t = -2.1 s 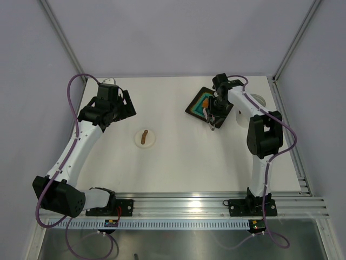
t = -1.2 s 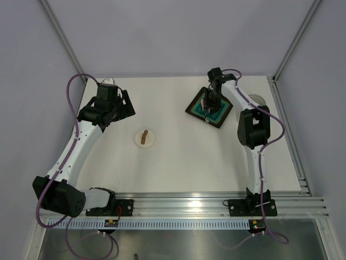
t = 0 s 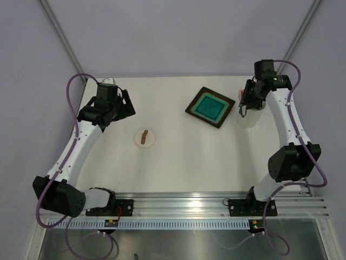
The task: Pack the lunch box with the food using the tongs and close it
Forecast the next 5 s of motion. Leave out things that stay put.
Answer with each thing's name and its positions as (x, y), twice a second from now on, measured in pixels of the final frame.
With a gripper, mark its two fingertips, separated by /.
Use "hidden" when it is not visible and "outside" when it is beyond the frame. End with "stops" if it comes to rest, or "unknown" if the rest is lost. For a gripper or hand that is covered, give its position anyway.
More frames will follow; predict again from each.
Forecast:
orange food piece: (243, 93) (250, 100) (253, 104) hidden hidden hidden hidden (252, 108) (252, 108) (252, 108) hidden
pink-tipped metal tongs: (243, 103) (250, 109) (253, 112) (252, 112) (253, 108) (211, 115) (199, 126) (189, 136) stops
round cream lid with brown strap: (145, 138) (145, 138) (145, 138) (145, 138) (145, 138) (145, 138) (145, 138) (145, 138) (145, 138) (145, 138) (153, 136)
robot's left gripper: (117, 115)/(133, 110) (118, 115)/(133, 110) (118, 116)/(133, 110) (118, 116)/(133, 110) (118, 116)/(133, 110) (119, 115)/(134, 110) (118, 116)/(133, 111) (118, 118)/(134, 113) (133, 129)/(146, 128) (139, 139)/(148, 138) (149, 138)/(150, 138)
robot's right gripper: (241, 106)/(246, 108) (247, 113)/(252, 115) (252, 115)/(257, 117) (250, 115)/(256, 118) (251, 115)/(253, 116) (211, 118)/(213, 117) (189, 137)/(192, 136) (178, 134)/(190, 132) (175, 128)/(187, 128) (198, 122)/(211, 123) (204, 123)/(216, 125)

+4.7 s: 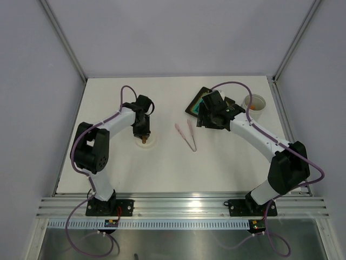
round cream lid with brown strap: (145, 138) (159, 135) (199, 130) (212, 145) (208, 151) (210, 149) (210, 150) (210, 149) (208, 144) (210, 139) (223, 123)
robot's left gripper: (143, 138)/(147, 138) (157, 134)/(158, 134) (196, 131)/(197, 131) (208, 143)/(214, 146) (198, 137)/(208, 142) (147, 108)/(157, 107) (144, 110)/(154, 109) (145, 115)/(154, 114) stops
robot's right gripper: (200, 124)/(212, 125) (215, 119)/(228, 123) (244, 119)/(255, 126) (245, 120)/(256, 128) (241, 125)/(253, 133) (211, 144)/(223, 145) (207, 147)/(216, 146) (206, 147)/(213, 148) (205, 142)/(210, 142) (210, 139)/(212, 139) (242, 93)/(245, 94)

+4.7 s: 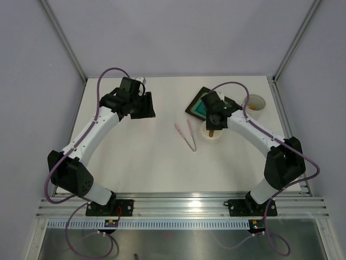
round cream lid with brown strap: (212, 131) (229, 119) (245, 106) (255, 99) (255, 101) (255, 103) (255, 103) (255, 103) (255, 103) stops
robot's right gripper: (211, 128)/(214, 128) (250, 89)/(253, 90) (258, 94)/(261, 95) (255, 96)/(258, 97) (255, 97)/(257, 98) (254, 101)/(257, 102) (252, 100)/(259, 102) (257, 91)/(260, 92) (251, 99)/(251, 99) (257, 82)/(257, 82) (253, 93)/(253, 93)

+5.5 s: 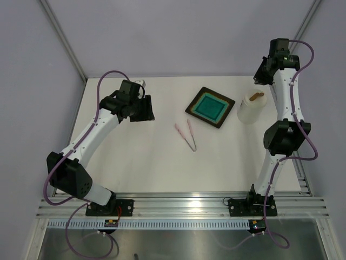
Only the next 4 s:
round cream lid with brown strap: (256, 98) (256, 98) (256, 110) (257, 118) (255, 118) stops
cream cylindrical lunch box: (251, 108) (251, 108) (252, 119) (252, 127) (251, 127) (251, 126) stops
robot's right gripper: (256, 83)/(256, 83) (259, 81)/(259, 81) (252, 99)/(252, 99) (259, 91)/(259, 91) (268, 103)/(268, 103) (263, 107)/(263, 107) (256, 112)/(256, 112) (259, 101)/(259, 101) (259, 92)/(276, 103)

